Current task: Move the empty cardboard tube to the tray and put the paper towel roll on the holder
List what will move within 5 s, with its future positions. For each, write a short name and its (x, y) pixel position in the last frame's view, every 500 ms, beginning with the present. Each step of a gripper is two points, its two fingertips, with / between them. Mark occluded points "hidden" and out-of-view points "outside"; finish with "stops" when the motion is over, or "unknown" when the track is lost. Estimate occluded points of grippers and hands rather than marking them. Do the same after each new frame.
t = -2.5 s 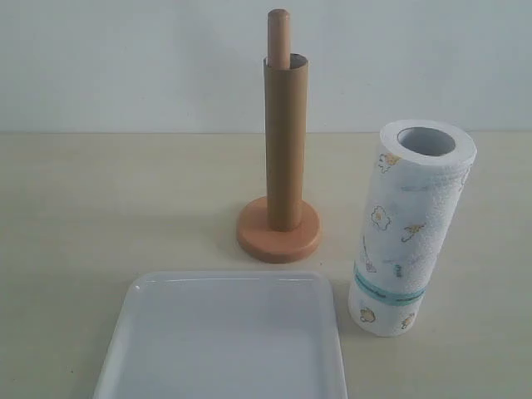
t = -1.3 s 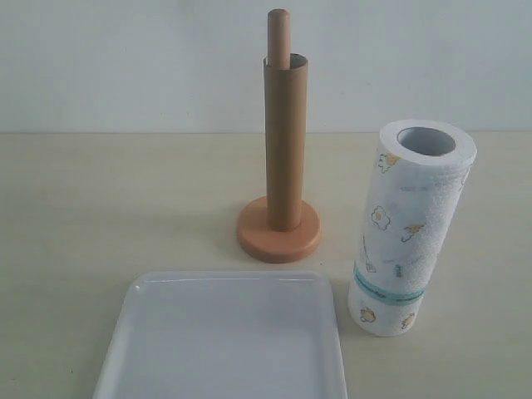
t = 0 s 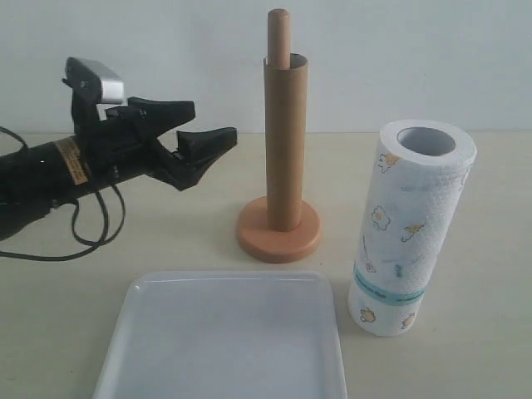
empty brown cardboard tube: (285, 142) (285, 142) (285, 142) (285, 142) (286, 142) (285, 101) (284, 28) hidden hidden (125, 21) (127, 23)
left gripper: (235, 136)/(194, 110) (259, 153)/(219, 130) (284, 169)/(244, 141) (305, 163)/(265, 135) (308, 154)/(278, 134) (308, 113)/(279, 96) outside outside outside outside outside

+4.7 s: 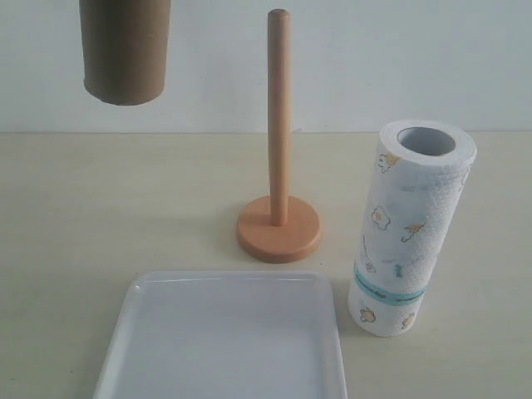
empty brown cardboard tube: (125, 21) (128, 25) (105, 67) (81, 108) (74, 154) (132, 218) (190, 282) (216, 314) (219, 324) (217, 331) (219, 330)
left gripper: outside outside outside outside (77, 201)/(57, 126) (141, 257)/(127, 195) (205, 313)/(197, 263) (233, 342)/(226, 297) (236, 352)/(229, 308) (236, 360)/(230, 315) (235, 365)/(232, 310)

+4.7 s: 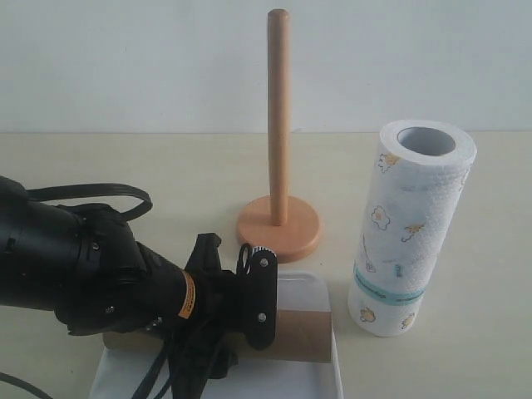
empty brown cardboard tube: (218, 331) (219, 330) (218, 334) (215, 349) (216, 349) (218, 340) (218, 338) (218, 343) (217, 347) stops
left gripper: (236, 360)/(230, 315) (234, 368)/(233, 306) (211, 380)/(240, 328) (198, 346)/(242, 290) (163, 297)/(203, 224) (139, 280)/(177, 199) (114, 260)/(161, 185) (22, 185)/(101, 131) outside outside outside

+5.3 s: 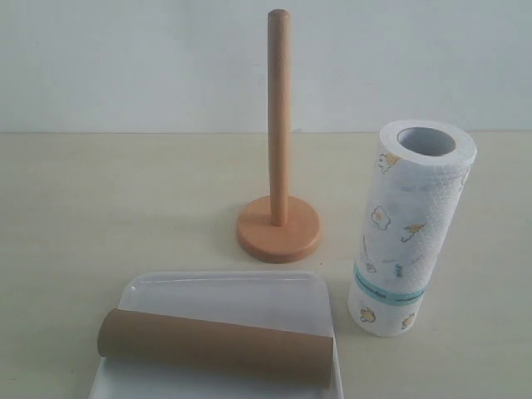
right gripper: outside outside outside outside outside outside outside outside outside (510, 353)/(500, 268) (472, 323)/(481, 251)

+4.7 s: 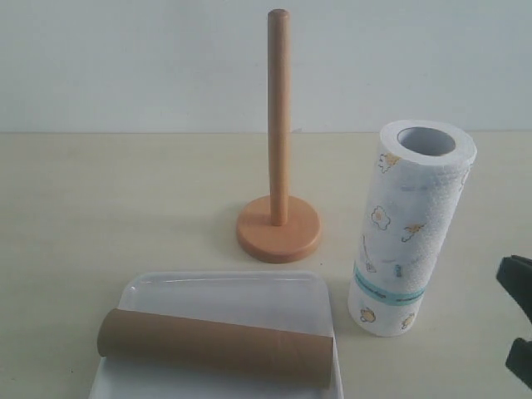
white patterned paper towel roll: (408, 224) (407, 224) (407, 224) (403, 224) (404, 223) (394, 122) (341, 12) hidden (277, 12) (272, 21) (296, 67)
right gripper: (510, 353)/(500, 268) (446, 302)/(469, 241) (381, 251)/(437, 214) (347, 228)/(420, 197) (362, 222)/(411, 200) (348, 126)/(399, 104) outside outside outside outside (256, 47)/(264, 30)

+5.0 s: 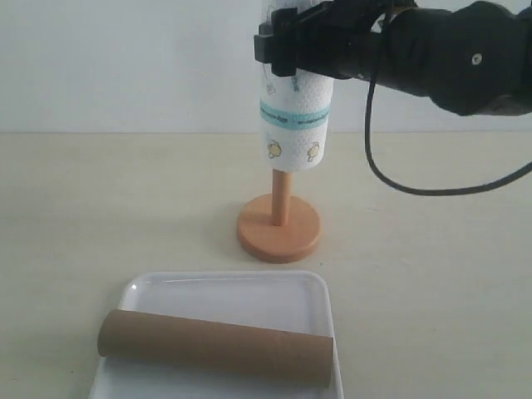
white patterned paper towel roll: (296, 67) (294, 103) (292, 122) (291, 129) (293, 142) stops
right gripper: (256, 47)/(264, 30) (253, 101)/(263, 83) (251, 128)/(262, 109) (251, 137)/(262, 117) (251, 140)/(266, 116) (256, 108)/(258, 88) (267, 40)/(257, 20) outside outside outside outside

